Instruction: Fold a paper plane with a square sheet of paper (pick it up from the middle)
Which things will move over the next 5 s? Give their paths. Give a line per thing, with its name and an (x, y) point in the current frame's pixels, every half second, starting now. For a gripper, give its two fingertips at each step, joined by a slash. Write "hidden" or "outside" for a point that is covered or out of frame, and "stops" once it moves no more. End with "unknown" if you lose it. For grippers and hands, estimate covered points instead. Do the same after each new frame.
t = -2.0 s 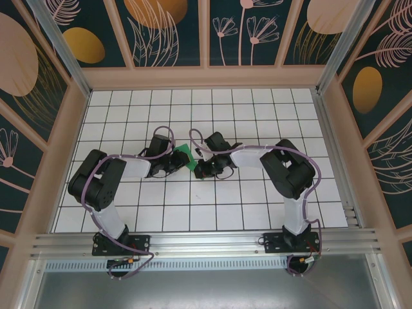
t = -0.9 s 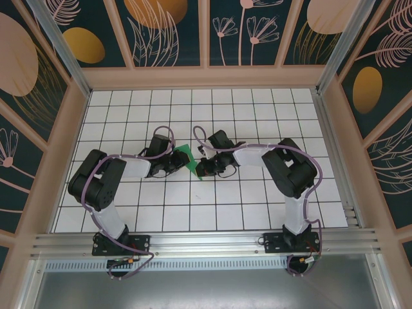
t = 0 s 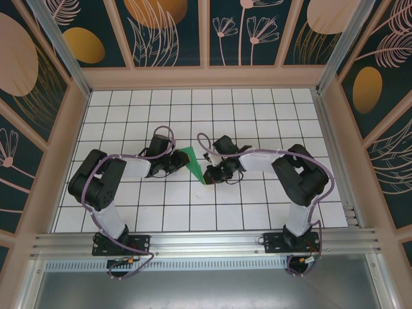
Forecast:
green folded paper plane: (191, 162) (191, 162) (191, 162) (192, 161) (192, 160) (193, 160) (194, 158) (194, 158) (199, 155) (207, 150) (211, 151)
robot's left gripper: (186, 163)/(188, 161) (186, 163)/(189, 161) (186, 162)/(190, 159) (186, 152)/(191, 150) (186, 151)/(191, 149) (175, 142)/(179, 140) (161, 132)/(168, 128) (166, 145)/(177, 140) (182, 163)/(190, 158) (195, 153)/(195, 153) (209, 152)/(210, 152)
robot's right gripper: (205, 182)/(206, 182) (194, 172)/(194, 172) (196, 177)/(197, 177) (197, 177)/(197, 177) (197, 177)/(197, 177) (198, 176)/(198, 176) (197, 164)/(201, 164) (228, 139)/(243, 142) (233, 142)/(248, 147) (234, 141)/(247, 146) (228, 145)/(238, 148)

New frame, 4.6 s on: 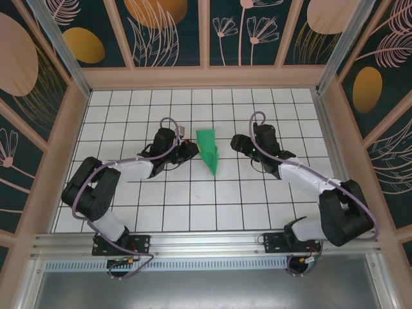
green folded paper plane: (209, 149) (212, 152) (216, 155) (216, 155) (217, 153) (216, 148) (211, 134) stops
robot's left gripper: (199, 150)/(199, 150) (210, 152)/(211, 152) (209, 155)/(209, 155) (209, 155)/(209, 155) (206, 154)/(208, 153) (172, 142)/(181, 137) (148, 146)/(165, 137) (138, 141)/(158, 132) (114, 134)/(136, 124) (95, 152)/(116, 140) (101, 146)/(123, 138)
robot's right gripper: (235, 140)/(247, 145) (225, 148)/(235, 151) (218, 155)/(228, 158) (212, 159)/(221, 160) (218, 161)/(220, 161) (218, 153)/(218, 153) (212, 137)/(214, 137) (209, 137)/(215, 137) (250, 104)/(266, 110) (295, 134)/(316, 145) (287, 136)/(308, 143)

